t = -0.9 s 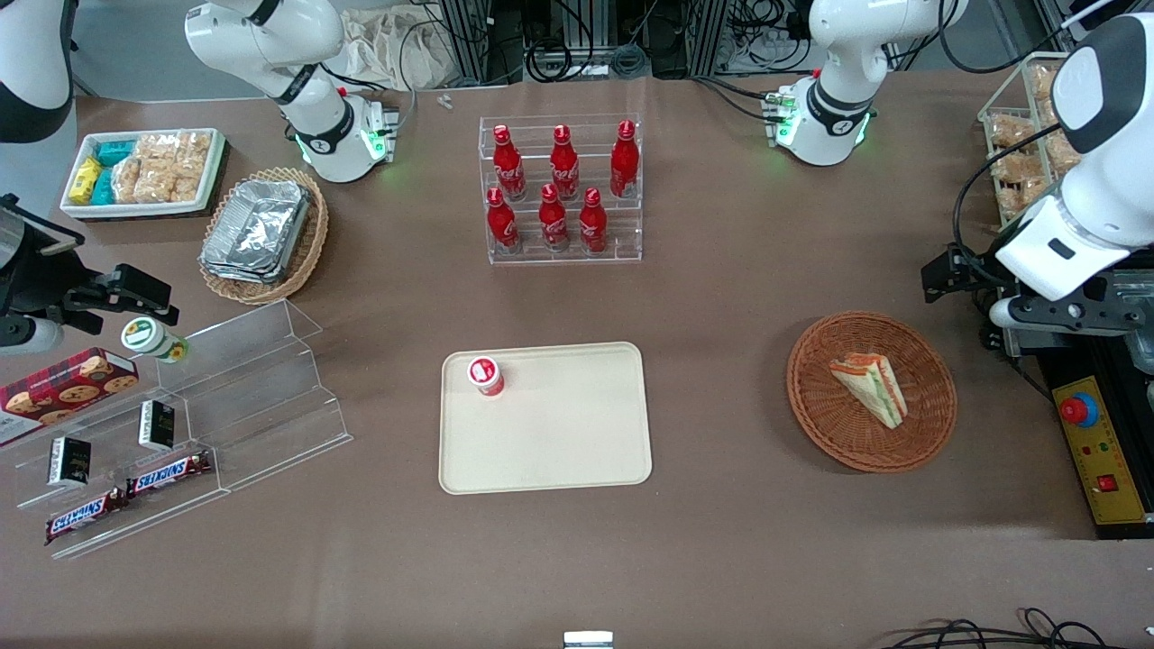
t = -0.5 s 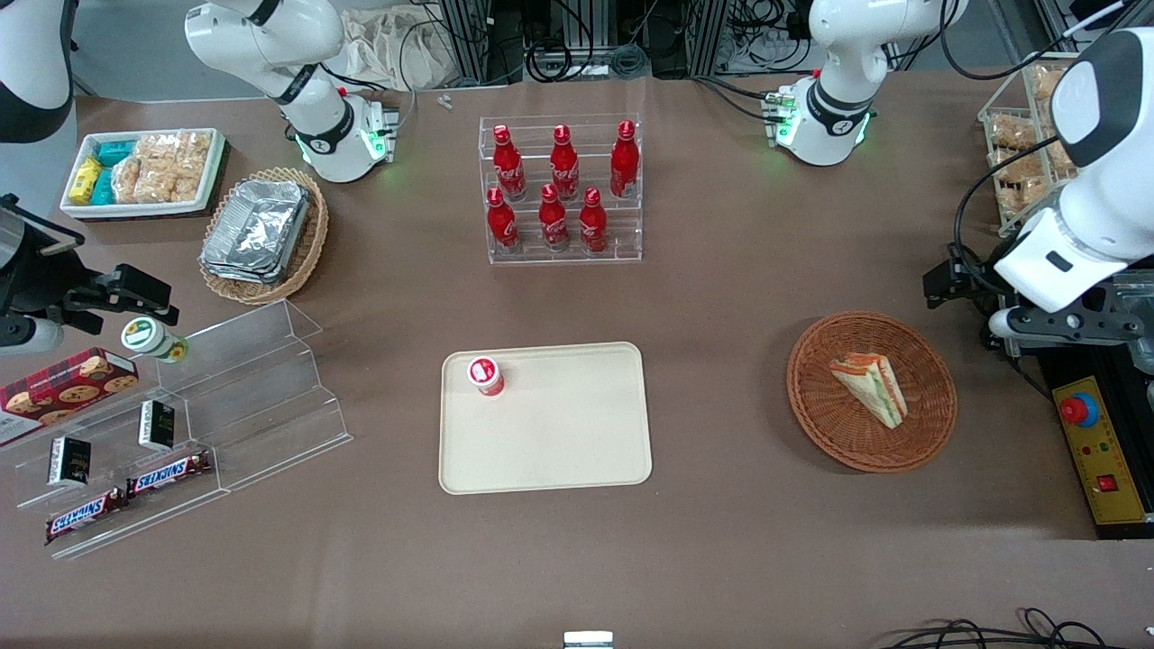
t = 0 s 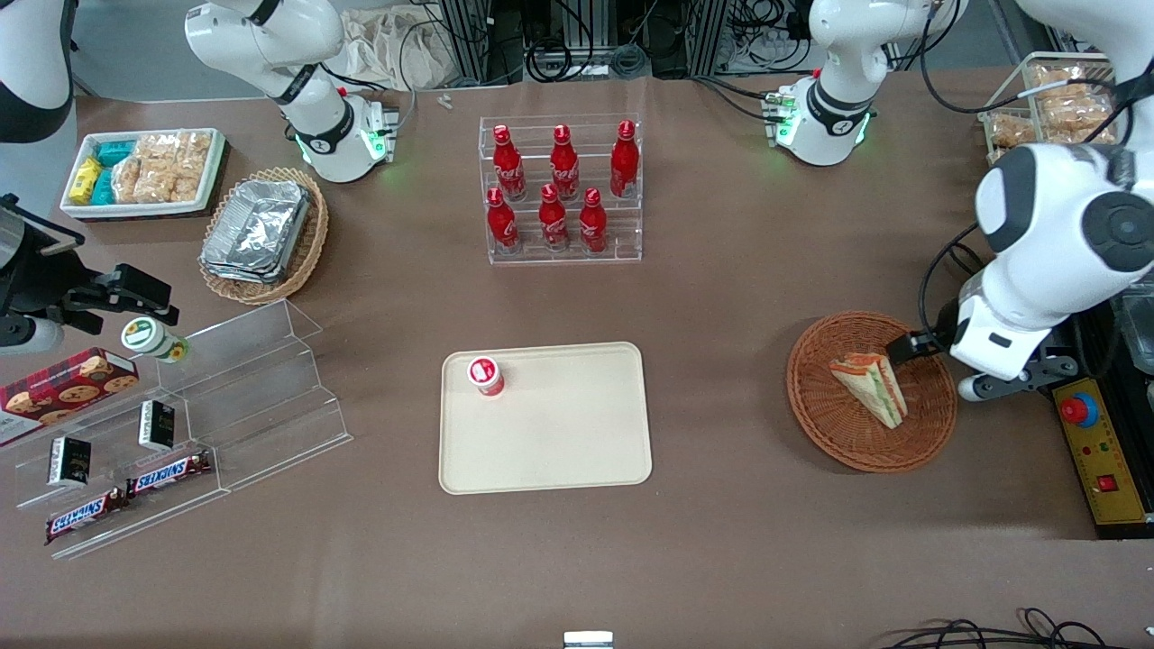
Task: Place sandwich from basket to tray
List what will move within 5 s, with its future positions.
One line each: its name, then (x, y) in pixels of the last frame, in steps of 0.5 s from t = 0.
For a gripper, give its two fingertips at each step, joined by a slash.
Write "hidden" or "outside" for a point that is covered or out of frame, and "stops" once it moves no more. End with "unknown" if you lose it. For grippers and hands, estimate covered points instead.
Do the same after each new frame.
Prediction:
triangular sandwich: (873, 388) (873, 388) (873, 388) (873, 387) (875, 384) (878, 382) (876, 361) (777, 356) (714, 377) (651, 398) (624, 407)
gripper: (896, 361)/(952, 346) (874, 382)/(915, 355) (870, 388)/(905, 358) (865, 387)/(898, 355) (865, 387)/(887, 363) (876, 384)/(886, 372) (879, 359)/(887, 351) (756, 349)/(766, 344) (638, 395)/(648, 392) (623, 394)/(632, 394) (618, 395)/(639, 396)

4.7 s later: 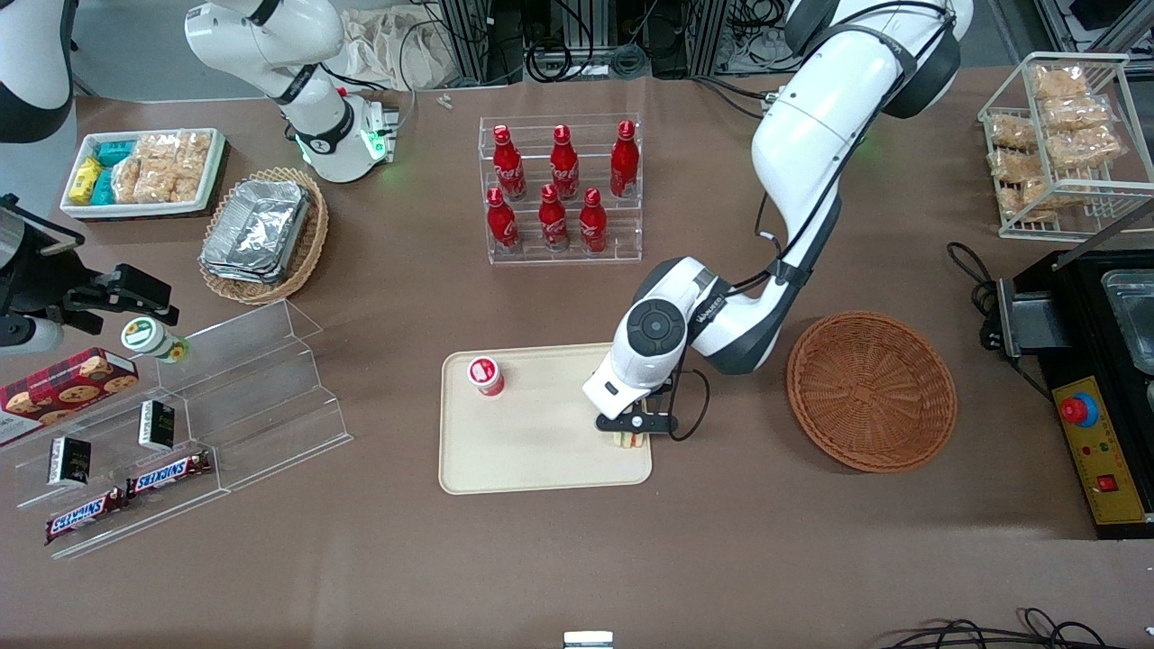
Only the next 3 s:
gripper: (623, 395)/(633, 395) (612, 395)/(647, 396) (603, 399)/(654, 401) (662, 389)/(720, 384) (762, 344)/(826, 330) (881, 290)/(953, 284) (954, 274)/(1029, 274)

